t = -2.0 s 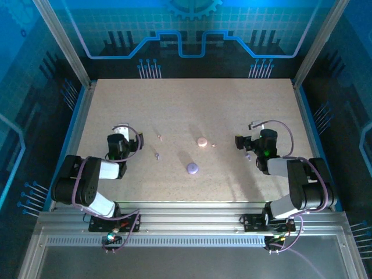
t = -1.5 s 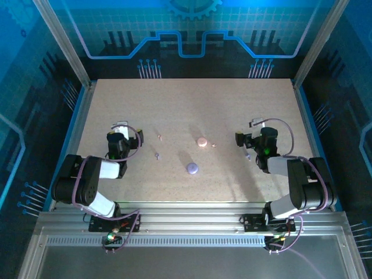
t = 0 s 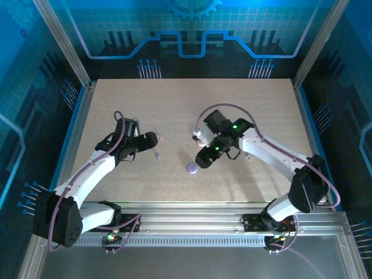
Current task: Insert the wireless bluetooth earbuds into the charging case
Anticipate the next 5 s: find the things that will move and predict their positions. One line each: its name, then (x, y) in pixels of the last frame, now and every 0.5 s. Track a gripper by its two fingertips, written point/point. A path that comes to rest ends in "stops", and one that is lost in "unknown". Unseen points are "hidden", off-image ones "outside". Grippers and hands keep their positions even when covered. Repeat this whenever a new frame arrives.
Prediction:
robot's left gripper: (138, 144)/(154, 139) (136, 150)/(151, 144) (134, 149)/(149, 142) (135, 149)/(150, 142) (138, 150)/(152, 144) (159, 141)/(171, 143) (177, 143)/(185, 150) (188, 149)/(195, 161) (191, 145)/(199, 157) (188, 138)/(198, 148) (188, 137)/(197, 146)
robot's right gripper: (200, 163)/(210, 153) (191, 172)/(198, 162) (190, 176)/(198, 164) (190, 172)/(196, 163) (189, 167)/(195, 161) (190, 150)/(197, 147) (198, 140)/(204, 140) (198, 130)/(203, 132) (196, 134)/(201, 135) (196, 138)/(201, 138) (193, 140)/(198, 140)

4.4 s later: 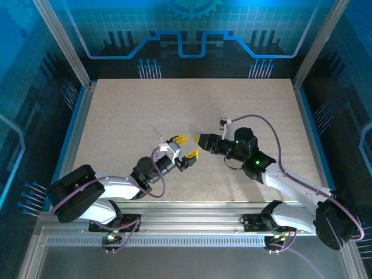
purple charging case: hidden hidden hidden (196, 139) (195, 139) (196, 144) (197, 149) (197, 151) (197, 153) (195, 156) (194, 160)
robot's left gripper: (188, 138)/(197, 149) (188, 137)/(197, 146) (189, 137)/(197, 146) (192, 141)/(196, 145) (191, 141)/(194, 143) (192, 146)/(193, 148) (193, 151)/(194, 154) (193, 152)/(194, 155) (194, 153)/(195, 157) (189, 148)/(194, 164) (189, 155)/(193, 170)
robot's right gripper: (197, 137)/(201, 138) (193, 140)/(198, 141) (193, 140)/(197, 140) (192, 140)/(198, 140) (197, 138)/(206, 135) (208, 150)/(212, 137) (207, 158)/(205, 142) (205, 156)/(201, 144) (201, 153)/(200, 149) (203, 152)/(202, 149) (199, 160)/(198, 157)

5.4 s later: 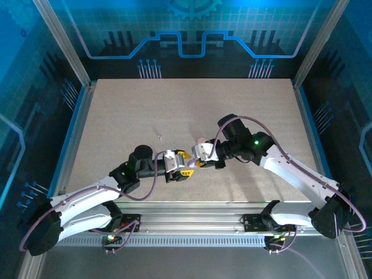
purple charging case: (193, 163) (191, 163) (191, 162) (191, 161) (193, 159) (193, 158) (184, 153) (158, 138) (135, 138) (129, 139) (128, 140)
robot's left gripper: (190, 158)/(193, 170) (192, 161)/(193, 169) (192, 162)/(193, 166) (192, 162)/(193, 166) (193, 159)/(194, 163) (193, 160)/(194, 164) (184, 155)/(185, 158) (161, 139)/(164, 141) (134, 139)/(138, 139) (130, 143)/(134, 143) (130, 143)/(134, 143)
robot's right gripper: (196, 163)/(196, 160) (194, 162)/(193, 160) (194, 162)/(194, 160) (195, 164)/(193, 154) (198, 160)/(197, 149) (199, 152)/(199, 141) (198, 147)/(201, 134) (188, 138)/(195, 130) (166, 145)/(173, 141) (158, 153)/(164, 151) (156, 155)/(162, 152)

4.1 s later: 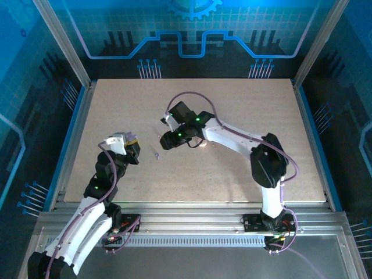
purple charging case: (130, 138) (129, 139) (128, 140) (128, 141) (128, 141) (138, 141) (151, 142) (163, 143) (173, 144) (181, 145) (180, 145)
purple earbud: (157, 156) hidden hidden hidden hidden hidden hidden hidden hidden (184, 143) (182, 141)
robot's left gripper: (133, 140)/(136, 140) (130, 143)/(134, 143) (130, 143)/(134, 143) (130, 143)/(134, 143) (130, 143)/(134, 143) (132, 144)/(135, 144) (142, 142)/(146, 142) (171, 146)/(173, 149) (182, 147)/(183, 151) stops
robot's right gripper: (164, 146)/(171, 143) (157, 154)/(164, 152) (156, 156)/(162, 153) (154, 156)/(160, 154) (155, 155)/(159, 154) (159, 157)/(162, 156) (171, 150)/(174, 149) (186, 142)/(189, 141) (188, 142)/(190, 139) (185, 142)/(187, 140) (183, 140)/(185, 138)

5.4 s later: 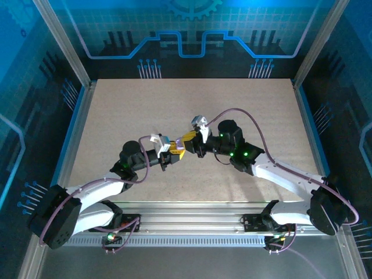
robot's right gripper: (182, 140)/(184, 138) (181, 140)/(183, 138) (182, 140)/(183, 137) (181, 137)/(183, 135) (181, 136)/(183, 133) (180, 136)/(182, 133) (180, 139)/(183, 134) (180, 140)/(184, 134) (183, 143)/(187, 135) (187, 143)/(191, 138) (186, 150)/(189, 147)

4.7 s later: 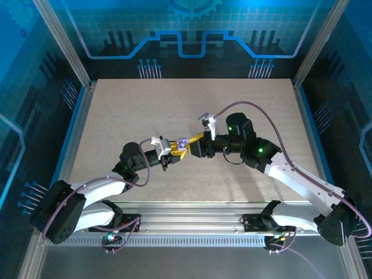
purple charging case: (183, 144) (182, 146) (182, 146) (181, 148) (182, 151) (185, 150) (192, 147) (203, 142) (205, 140) stops
purple earbud: (181, 143) (181, 144) (180, 145) (180, 147) (181, 150) (184, 149) (191, 146) (202, 141) (204, 139) stops
robot's left gripper: (184, 147)/(185, 150) (183, 148)/(185, 152) (183, 149)/(185, 153) (183, 150)/(184, 154) (182, 154)/(184, 158) (184, 153)/(185, 157) (193, 149)/(194, 153) (202, 145)/(203, 148) (205, 143)/(206, 146) stops
robot's right gripper: (187, 146)/(190, 142) (185, 151)/(188, 148) (182, 151)/(185, 148) (183, 151)/(187, 148) (209, 143)/(214, 141) (236, 146)/(242, 145) (244, 146)/(251, 145) (246, 154)/(252, 152) (247, 153)/(253, 151) (247, 156)/(253, 154) (246, 156)/(252, 154)

